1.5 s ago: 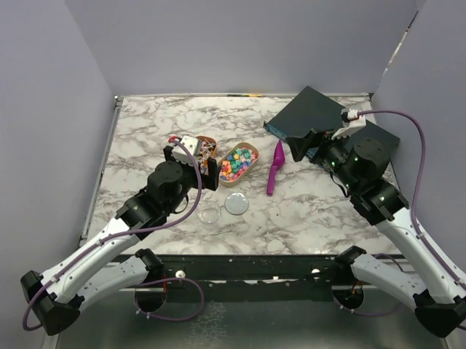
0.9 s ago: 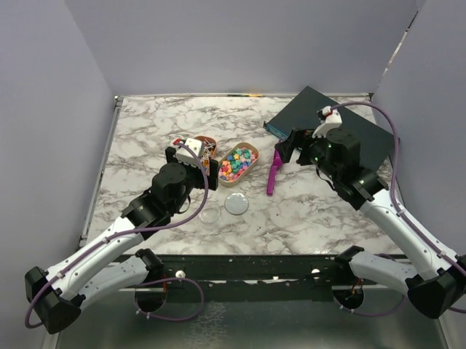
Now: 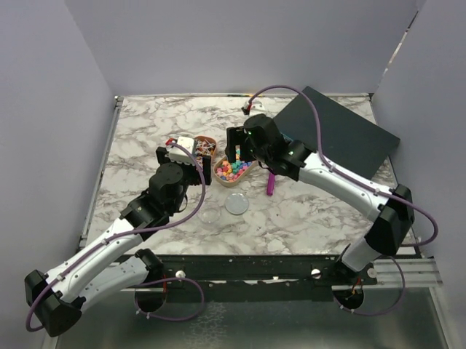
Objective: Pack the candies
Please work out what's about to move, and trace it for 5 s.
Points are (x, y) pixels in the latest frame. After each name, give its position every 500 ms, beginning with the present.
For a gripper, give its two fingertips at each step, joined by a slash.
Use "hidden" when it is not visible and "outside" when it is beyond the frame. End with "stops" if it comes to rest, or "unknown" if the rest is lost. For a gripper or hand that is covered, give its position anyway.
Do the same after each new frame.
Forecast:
tan tray of colorful candies: (235, 166) (235, 166) (235, 166) (235, 166) (235, 166) (239, 165) (245, 163) (254, 168) stops
robot's right gripper: (227, 150)/(248, 146) (216, 154)/(232, 153) (215, 155)/(227, 155) (224, 151)/(234, 152) (222, 154)/(230, 155) (225, 155)/(227, 155) (231, 159)/(231, 159) (242, 167)/(242, 167) (243, 167)/(247, 167) (237, 154)/(245, 155) (212, 152)/(222, 152)

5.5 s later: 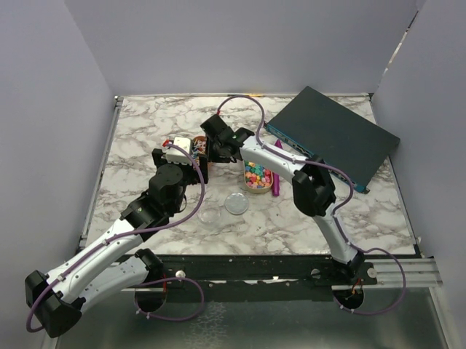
brown tray of lollipops: (198, 157) (198, 157) (198, 157) (199, 160) (204, 165) (215, 169) (226, 172) (230, 170) stops
robot's right gripper: (206, 161)/(216, 162) (204, 161)/(212, 162) (206, 162)/(211, 162) (209, 164)/(210, 164) (215, 166)/(215, 166) (232, 171)/(232, 171) (241, 171)/(241, 171) (242, 168)/(245, 168) (247, 152)/(255, 153) (276, 153)/(292, 155) (274, 153)/(289, 155)

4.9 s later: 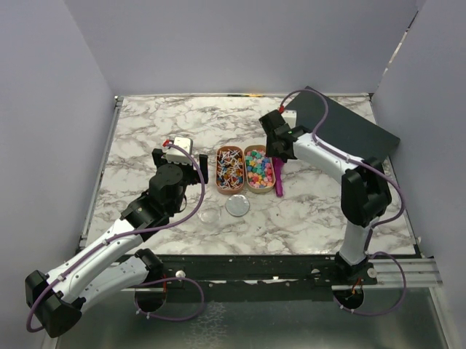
purple plastic scoop: (278, 168) (278, 168) (280, 170) (281, 173) (277, 178) (272, 185) (260, 201) (258, 200) stops
robot's left gripper: (175, 155)/(204, 159) (175, 155)/(204, 158) (175, 155)/(204, 159) (176, 155)/(205, 159) (180, 157)/(209, 161) (204, 162)/(229, 168) (222, 178)/(240, 183) (225, 186)/(239, 189) (233, 189)/(236, 190) stops
robot's right gripper: (275, 153)/(290, 155) (275, 155)/(288, 156) (284, 159)/(288, 159) (294, 164)/(294, 164) (296, 160)/(296, 160) (276, 179)/(276, 179) (260, 191)/(260, 191) (256, 190)/(256, 190) (253, 187)/(253, 187) (251, 186)/(253, 178) (262, 191)/(268, 173)

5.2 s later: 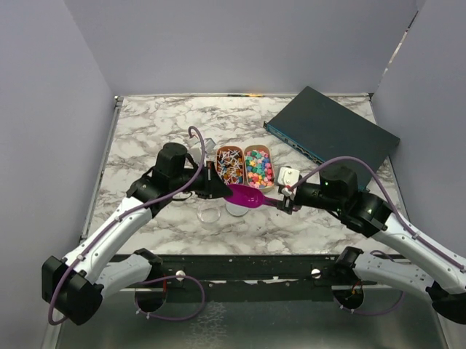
purple plastic scoop: (256, 198) (257, 203) (258, 198) (259, 198) (261, 197) (267, 188) (273, 182) (277, 183) (281, 184) stops
robot's left gripper: (233, 192)/(233, 192) (235, 195)/(235, 195) (236, 192)/(236, 192) (236, 192)/(236, 192) (236, 190)/(238, 190) (202, 177)/(225, 176) (176, 199)/(201, 194) (187, 216)/(205, 213) (194, 213)/(203, 211) (196, 211)/(198, 211) (200, 204)/(200, 204)
robot's right gripper: (264, 200)/(268, 181) (266, 211)/(268, 193) (265, 208)/(266, 194) (263, 202)/(264, 196) (265, 202)/(266, 195) (271, 196)/(273, 190) (279, 188)/(283, 183) (280, 188)/(284, 184) (283, 190)/(287, 185) stops

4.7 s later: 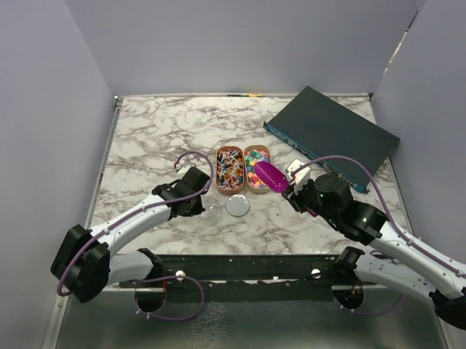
purple plastic scoop: (281, 186) (281, 187) (282, 187) (282, 187) (282, 187) (288, 183) (291, 181) (286, 181) (277, 183) (274, 185) (272, 187)
clear round jar: (210, 209) (212, 203) (212, 199) (214, 206) (223, 206) (240, 207) (246, 208) stops
round silver lid: (237, 205) (237, 205) (237, 205) (237, 205) (246, 205) (263, 204) (270, 204) stops
robot's left gripper: (197, 210)/(198, 210) (201, 200)/(202, 200) (199, 195)/(199, 195) (202, 201)/(203, 201) (209, 201)/(210, 201) (233, 200)/(233, 200) (237, 202)/(239, 202) (232, 194)/(245, 197) (216, 181)/(242, 191) (204, 176)/(230, 189) (202, 174)/(228, 186)
robot's right gripper: (283, 192)/(287, 187) (283, 192)/(287, 188) (283, 192)/(287, 188) (284, 192)/(288, 188) (284, 192)/(288, 188) (287, 190)/(291, 186) (294, 185)/(299, 181) (288, 186)/(293, 183) (279, 189)/(283, 186) (273, 195)/(277, 192) (272, 193)/(277, 191)

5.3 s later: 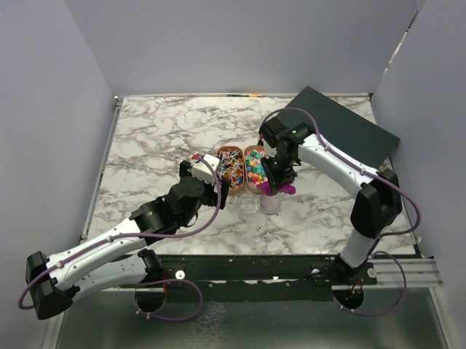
purple plastic scoop: (272, 187) (269, 184) (264, 181) (264, 181) (265, 181) (267, 182) (269, 183) (272, 185) (274, 184) (276, 184) (277, 183)
robot's right gripper: (273, 193)/(278, 192) (268, 188)/(273, 186) (265, 186)/(270, 185) (262, 186)/(266, 185) (264, 186)/(269, 185) (266, 186)/(270, 185) (269, 189)/(274, 187) (271, 188)/(275, 187) (277, 189)/(282, 187) (280, 184)/(283, 181) (283, 197)/(285, 192)

